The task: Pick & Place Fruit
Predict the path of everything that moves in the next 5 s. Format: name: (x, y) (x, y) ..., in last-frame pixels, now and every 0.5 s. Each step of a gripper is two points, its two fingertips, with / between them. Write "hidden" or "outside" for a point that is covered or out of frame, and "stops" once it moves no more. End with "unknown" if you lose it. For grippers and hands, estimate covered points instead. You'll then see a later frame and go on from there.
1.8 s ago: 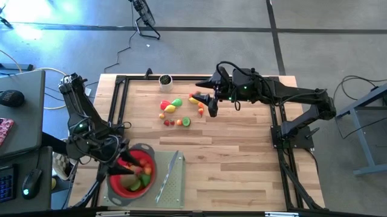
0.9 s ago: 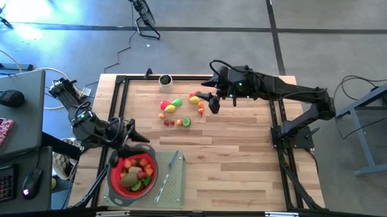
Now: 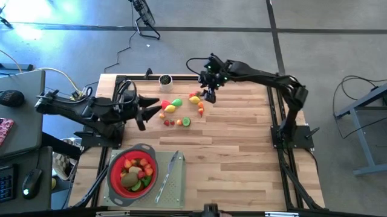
large red strawberry: (198, 94) (198, 94) (198, 94) (198, 94) hidden hidden hidden hidden (194, 74) (183, 90) (183, 95)
robot's left gripper: (160, 100)/(162, 106) (159, 92)/(162, 98) (158, 89)/(162, 94) (159, 90)/(162, 96) (160, 91)/(163, 97) (160, 92)/(163, 97) (160, 92)/(163, 97) (160, 93)/(163, 98) (160, 93)/(163, 99) (160, 93)/(163, 97) (167, 96)/(165, 98)
robot's right gripper: (201, 95)/(202, 88) (200, 94)/(200, 88) (203, 95)/(205, 89) (200, 94)/(205, 92) (200, 95)/(204, 94) (198, 96)/(202, 95) (200, 95)/(200, 95) (199, 92)/(200, 92) (199, 78)/(199, 78) (190, 91)/(190, 91) (189, 101)/(189, 101)

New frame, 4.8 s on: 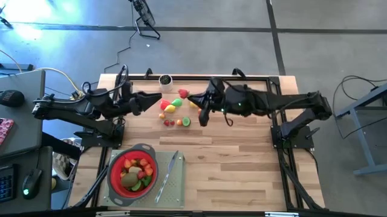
large red strawberry: (183, 93) (183, 97) (182, 99) (182, 101) (180, 102) (177, 104) (177, 103) (177, 104) (177, 105) (174, 107) (160, 126)
robot's left gripper: (162, 94)/(162, 96) (178, 101)/(175, 105) (181, 102)/(177, 108) (182, 103)/(179, 109) (186, 103)/(182, 109) (185, 103)/(182, 109) (186, 104)/(183, 109) (185, 105)/(184, 108) (185, 105)/(183, 109) (182, 108)/(179, 112) (168, 129)/(165, 133)
robot's right gripper: (189, 97)/(189, 97) (188, 104)/(188, 104) (188, 103)/(188, 103) (187, 106)/(187, 106) (185, 111)/(185, 111) (183, 109)/(183, 109) (183, 106)/(183, 106) (183, 107)/(183, 107) (182, 113)/(182, 111) (192, 128)/(190, 119) (202, 119)/(201, 110)

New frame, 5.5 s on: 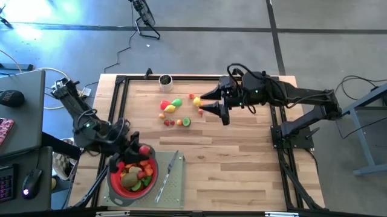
large red strawberry: (145, 150) (141, 158) (138, 166) (138, 171) (140, 174) stops
robot's left gripper: (152, 154)/(149, 158) (142, 163)/(140, 167) (138, 168)/(138, 173) (138, 169)/(138, 175) (136, 169)/(137, 178) (136, 169)/(137, 177) (137, 159)/(137, 166) (139, 135)/(139, 138) (136, 127)/(137, 129) (141, 132)/(141, 134) (155, 127)/(156, 130)
robot's right gripper: (200, 107)/(201, 99) (200, 91)/(203, 84) stops

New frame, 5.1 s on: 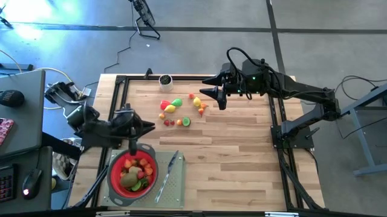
robot's left gripper: (155, 125)/(156, 127) (149, 107)/(149, 110) (155, 112)/(155, 114) (162, 117)/(162, 120) (150, 107)/(151, 110) (136, 97)/(136, 99) (140, 98)/(140, 101) (146, 102)/(147, 104) stops
robot's right gripper: (200, 90)/(203, 83) (202, 90)/(204, 83) (203, 89)/(206, 82) (197, 92)/(201, 85) (194, 87)/(198, 81) (194, 80)/(200, 77) (195, 95)/(203, 90) (194, 105)/(201, 98) stops

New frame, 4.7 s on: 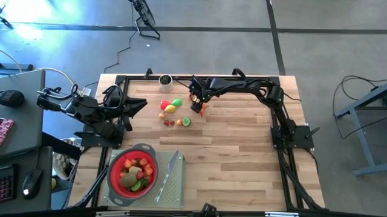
small red strawberry: (191, 96) (191, 95) (190, 92) (187, 89) (186, 89) (186, 89) (186, 89) (186, 89) (186, 89) hidden hidden
robot's left gripper: (147, 100)/(148, 102) (147, 100)/(148, 102) (147, 100)/(148, 102) (147, 101)/(148, 103) (147, 101)/(148, 103) (145, 96)/(146, 98) (148, 93)/(148, 93) (165, 89)/(165, 89) (177, 88)/(177, 88) (192, 81)/(192, 81) (192, 86)/(192, 86)
robot's right gripper: (195, 106)/(201, 98) (196, 105)/(200, 99) (199, 105)/(200, 104) (200, 100)/(201, 99) (198, 103)/(198, 102) (197, 95)/(197, 95) (197, 80)/(197, 80) (206, 74)/(206, 74) (209, 73)/(209, 73) (215, 69)/(215, 68) (218, 65)/(218, 65)

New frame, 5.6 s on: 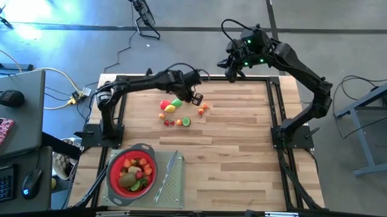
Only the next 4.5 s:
robot's right gripper: (218, 65)/(218, 65) (218, 65)/(218, 65) (218, 66)/(218, 65) (219, 67)/(219, 67) (221, 72)/(221, 72) (218, 83)/(218, 82) stops

